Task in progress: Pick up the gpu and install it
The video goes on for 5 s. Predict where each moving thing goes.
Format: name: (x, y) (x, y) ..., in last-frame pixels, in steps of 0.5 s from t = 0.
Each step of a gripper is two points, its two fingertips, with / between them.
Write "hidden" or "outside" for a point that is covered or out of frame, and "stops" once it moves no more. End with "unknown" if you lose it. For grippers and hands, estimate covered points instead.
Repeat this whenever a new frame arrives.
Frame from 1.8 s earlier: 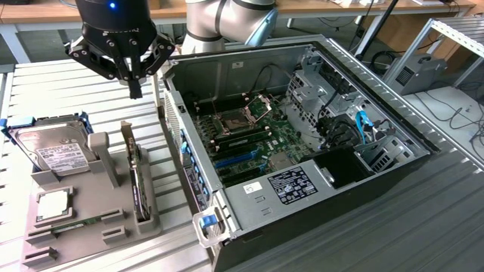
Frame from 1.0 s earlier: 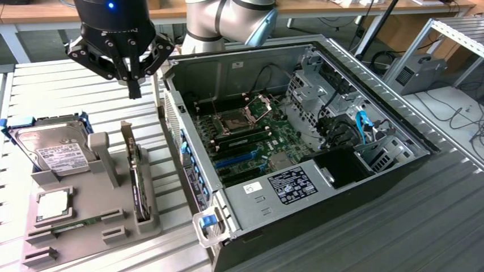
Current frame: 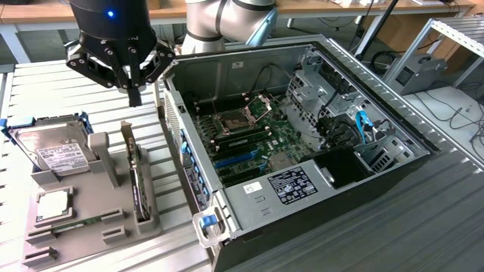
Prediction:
gripper: (136, 101)/(136, 101) (138, 107)/(138, 107) (138, 108)/(138, 108) (139, 108)/(138, 108) (139, 109)/(138, 109) (139, 110)/(139, 110) (139, 110)/(139, 110) stops

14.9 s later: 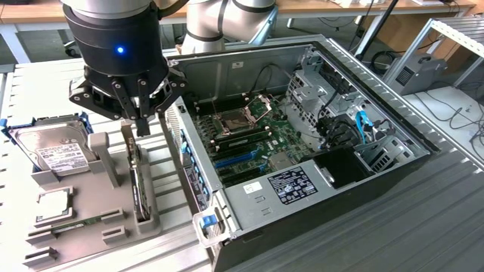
gripper: (145, 131)/(145, 131) (145, 132)/(145, 132) (146, 133)/(145, 133) (146, 134)/(146, 135) (146, 136)/(146, 136) (147, 137)/(146, 137) (147, 138)/(147, 138) (148, 139)/(147, 139) (148, 141)/(147, 141) stops

